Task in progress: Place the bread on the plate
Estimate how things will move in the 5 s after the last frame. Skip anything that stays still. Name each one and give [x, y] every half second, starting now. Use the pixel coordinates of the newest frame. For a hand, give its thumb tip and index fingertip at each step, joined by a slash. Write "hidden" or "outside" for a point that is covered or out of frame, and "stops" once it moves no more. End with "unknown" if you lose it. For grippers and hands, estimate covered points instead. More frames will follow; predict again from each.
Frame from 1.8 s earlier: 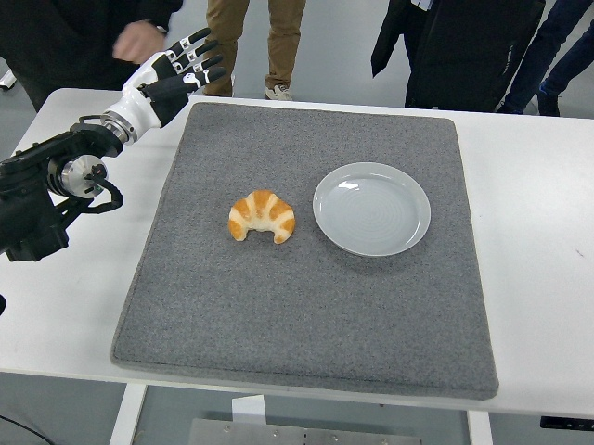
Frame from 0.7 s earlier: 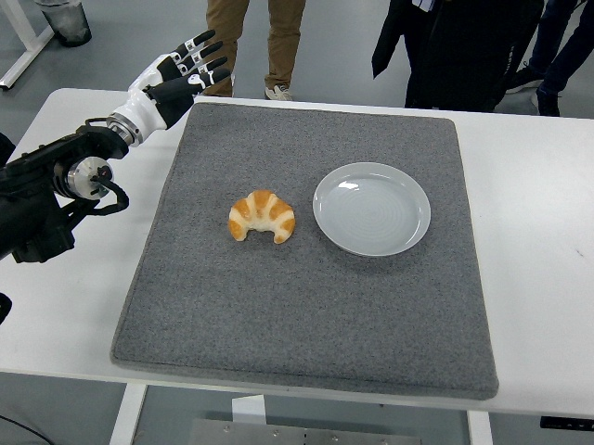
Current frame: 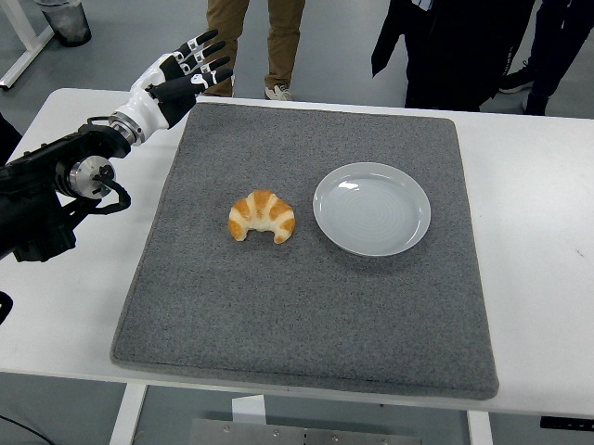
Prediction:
croissant: [262, 214] [262, 214] [262, 214] [262, 214] [262, 214] [262, 214] [264, 214] [265, 210] [265, 195] [247, 171] [216, 94]
black and white robot hand: [232, 72]/[229, 58] [237, 54]/[235, 39] [283, 102]/[284, 57] [272, 177]/[297, 109] [261, 213]/[290, 144] [273, 227]/[298, 162] [275, 233]/[300, 172] [276, 229]/[299, 184] [278, 210]/[296, 185] [261, 185]/[278, 159] [232, 110]/[249, 81]

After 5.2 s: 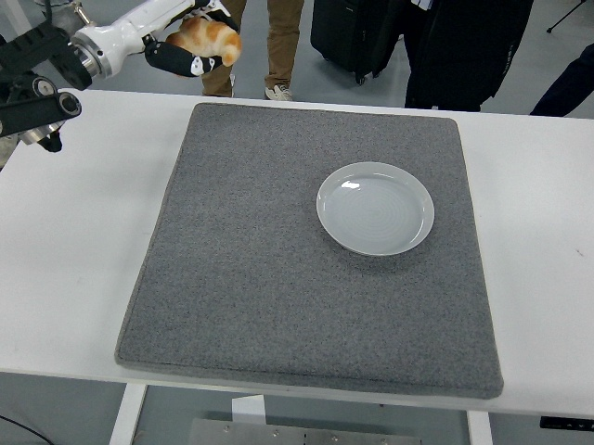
croissant: [203, 44] [308, 23] [408, 113] [386, 169] [366, 183] [359, 193] [358, 198] stops
black and white robot hand: [220, 61]/[238, 30] [321, 42]/[344, 17] [420, 134]/[447, 105] [397, 186]/[420, 160] [377, 198]/[397, 174] [370, 207]/[391, 184] [369, 213]/[389, 190] [366, 216]/[386, 190] [367, 218]/[392, 177] [396, 202]/[427, 139] [385, 117]/[388, 47]

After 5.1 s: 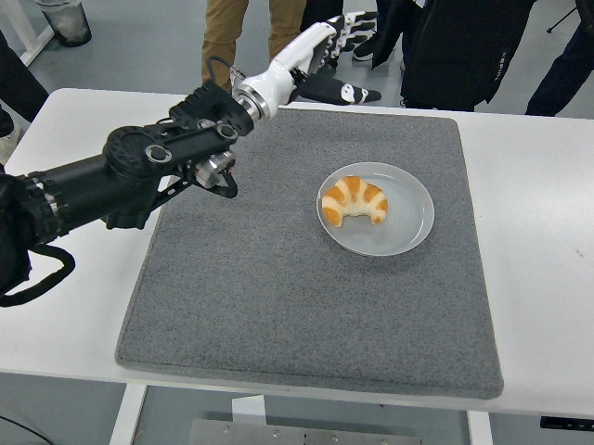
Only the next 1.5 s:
black and white robot hand: [380, 96]/[375, 26] [305, 31]/[287, 5] [260, 41]/[246, 25] [248, 52]/[239, 32]

